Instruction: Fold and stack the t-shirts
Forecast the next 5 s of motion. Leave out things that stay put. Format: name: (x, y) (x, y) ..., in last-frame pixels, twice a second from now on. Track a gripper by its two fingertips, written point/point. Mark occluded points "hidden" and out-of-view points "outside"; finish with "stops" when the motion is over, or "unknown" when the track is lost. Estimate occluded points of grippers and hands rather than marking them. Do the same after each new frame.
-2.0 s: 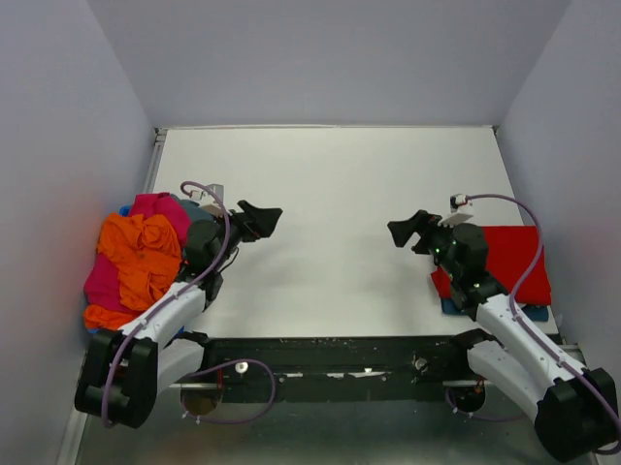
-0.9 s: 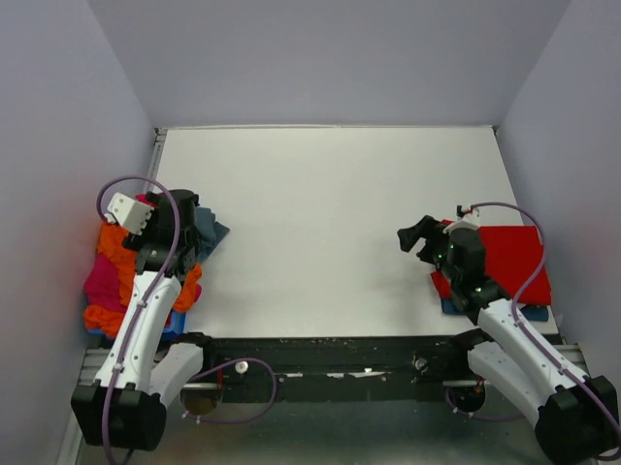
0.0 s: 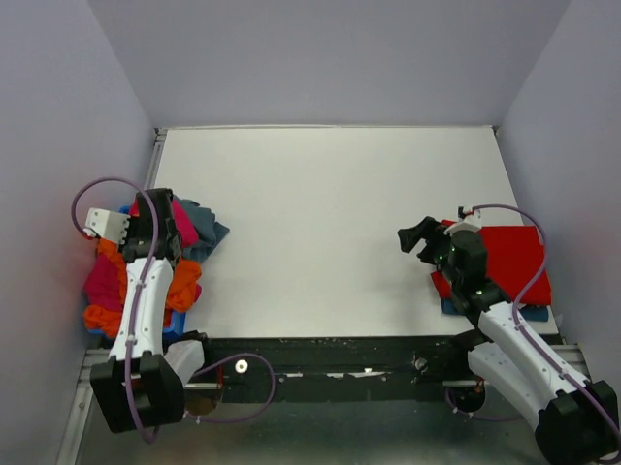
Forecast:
orange t-shirt: (146, 262) (198, 180) (407, 84) (379, 281) (379, 281) (379, 281) (379, 281) (372, 268) (346, 224) (319, 180) (297, 185)
robot's left gripper: (142, 235)/(142, 235) (212, 119)/(212, 119) (301, 61)/(327, 55) (292, 210)/(319, 209) (342, 209)/(362, 215) (348, 240)/(365, 249) (361, 247)/(373, 253) (371, 253)/(371, 253) (311, 164)/(311, 164) (237, 168)/(237, 168) (234, 218)/(234, 218)
robot's right gripper: (401, 230)/(427, 238) (403, 229)/(428, 237) (409, 225)/(434, 234) (408, 231)/(434, 239) (401, 232)/(423, 239) (386, 234)/(406, 240) (393, 235)/(393, 235) (399, 233)/(399, 233) (406, 152)/(406, 152) (404, 166)/(430, 174) (376, 215)/(397, 220)

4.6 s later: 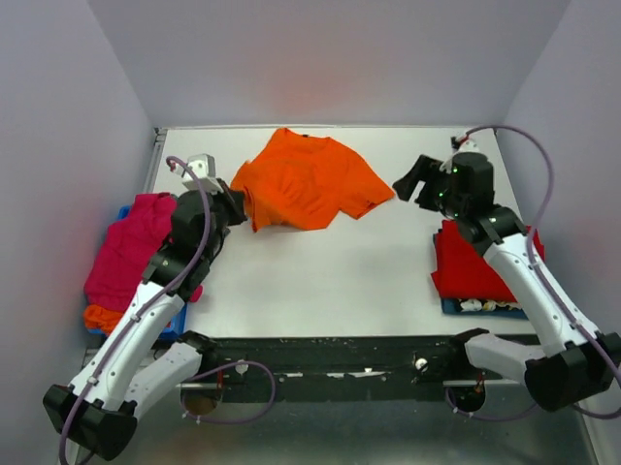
orange t-shirt: (306, 180) (295, 186) (285, 192) (285, 192) (285, 192) (311, 188) (335, 188) (356, 219) stops
robot's left gripper: (241, 191)/(241, 191) (232, 222)/(232, 222) (227, 231)/(227, 231) (224, 233)/(224, 233) (225, 233)/(225, 233) (235, 207)/(235, 207) (208, 154)/(208, 154) (220, 229)/(244, 216) (258, 234)/(279, 226) (316, 169)/(335, 168) (327, 183)/(334, 183)
robot's right gripper: (395, 185)/(420, 192) (373, 209)/(393, 215) (368, 178)/(384, 183) (370, 182)/(380, 187) (375, 186)/(375, 186) (428, 170)/(428, 170) (470, 130)/(470, 130) (461, 184)/(461, 184) (448, 230)/(448, 230) stops

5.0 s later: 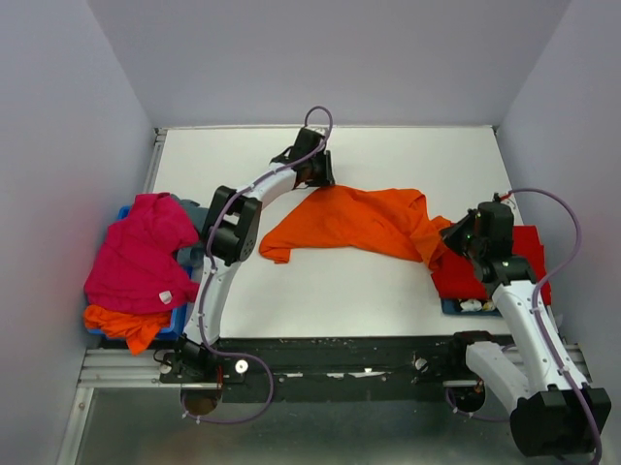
orange t-shirt: (356, 222) (355, 224) (350, 222) (330, 198) (330, 174) (351, 207) (324, 168) (321, 126) (326, 194) stops
robot's left gripper: (328, 184)/(333, 184) (323, 187)/(323, 187) (315, 196)/(315, 196) (266, 135)/(266, 135) (188, 104)/(188, 104) (183, 96)/(183, 96) (208, 63)/(208, 63) (218, 144)/(218, 144) (229, 225)/(229, 225) (222, 222)/(222, 222) (221, 217)/(221, 217)
robot's right gripper: (444, 231)/(444, 231) (442, 232)/(442, 232) (441, 227)/(441, 227) (450, 147)/(450, 147) (501, 117)/(501, 117) (515, 88)/(515, 88) (454, 49)/(454, 49) (440, 124)/(440, 124) (431, 227)/(431, 227) (429, 220)/(429, 220) (418, 178)/(418, 178)

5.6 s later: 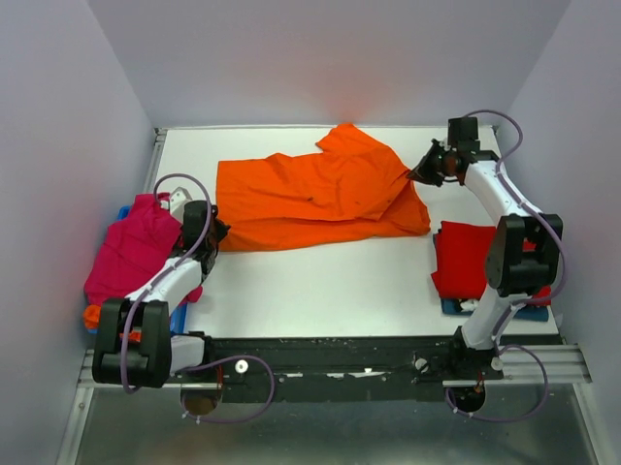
robot's left gripper: (220, 221)/(220, 221) (219, 224)/(219, 224) (211, 218)/(226, 206) (216, 224)/(226, 214) (228, 246)/(236, 236) (222, 250)/(227, 241) (223, 253)/(227, 247) (225, 255)/(229, 249) (228, 251)/(228, 251) (220, 233)/(220, 233) (209, 247)/(209, 247)
robot's right gripper: (409, 177)/(409, 177) (404, 168)/(404, 168) (391, 155)/(410, 168) (416, 209)/(421, 213) (417, 222)/(422, 227) (421, 221)/(421, 221) (427, 211)/(427, 211) (427, 212)/(427, 212) (427, 213)/(427, 213) (429, 197)/(429, 197) (431, 211)/(431, 211)

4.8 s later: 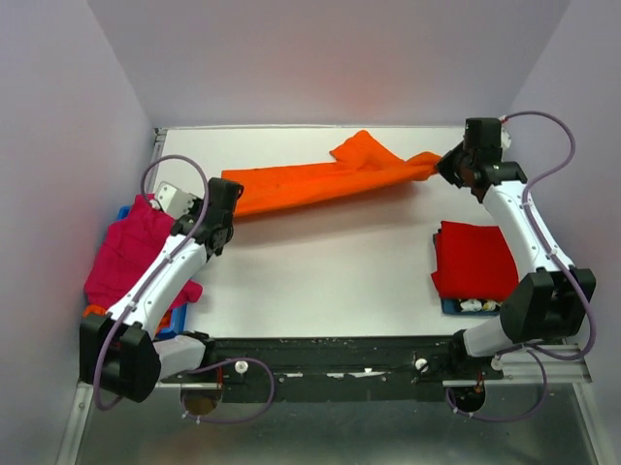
orange t-shirt: (328, 178) (324, 204) (323, 215) stops
robot's left gripper: (207, 217)/(207, 217) (211, 272)/(211, 272) (203, 271)/(211, 258) (199, 217)/(212, 205) (195, 182)/(207, 171) (201, 182)/(212, 173) (209, 194)/(220, 185) (218, 196)/(229, 187) (216, 195)/(227, 186) (213, 193)/(224, 184) (211, 193)/(223, 183)
robot's right gripper: (438, 169)/(438, 169) (429, 252)/(429, 252) (429, 232)/(437, 241) (400, 169)/(405, 171) (377, 133)/(386, 136) (380, 162)/(389, 165) (397, 175)/(405, 177) (406, 186)/(415, 188) (409, 190)/(417, 192) (405, 186)/(417, 188) (410, 191)/(423, 191)

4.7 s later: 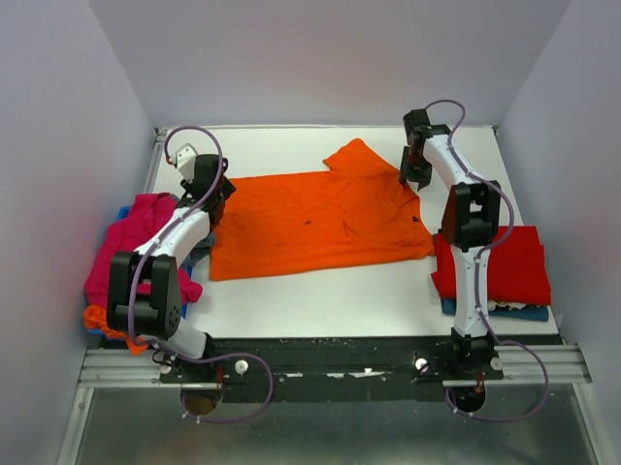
robot's left gripper: (212, 193)/(223, 184) (211, 193)/(223, 183) (211, 193)/(223, 183) (211, 193)/(223, 183) (212, 188)/(223, 180) (213, 170)/(224, 162) (219, 169)/(229, 162) (220, 169)/(231, 162) (223, 171)/(234, 164) stops
robot's right gripper: (406, 188)/(419, 189) (410, 193)/(423, 192) (416, 196)/(416, 196) (429, 202)/(429, 202) (437, 192)/(447, 192) (412, 153)/(422, 157) (389, 140)/(397, 146) (387, 141)/(394, 149) (393, 147)/(402, 157) (399, 136)/(410, 146) (393, 147)/(402, 157)

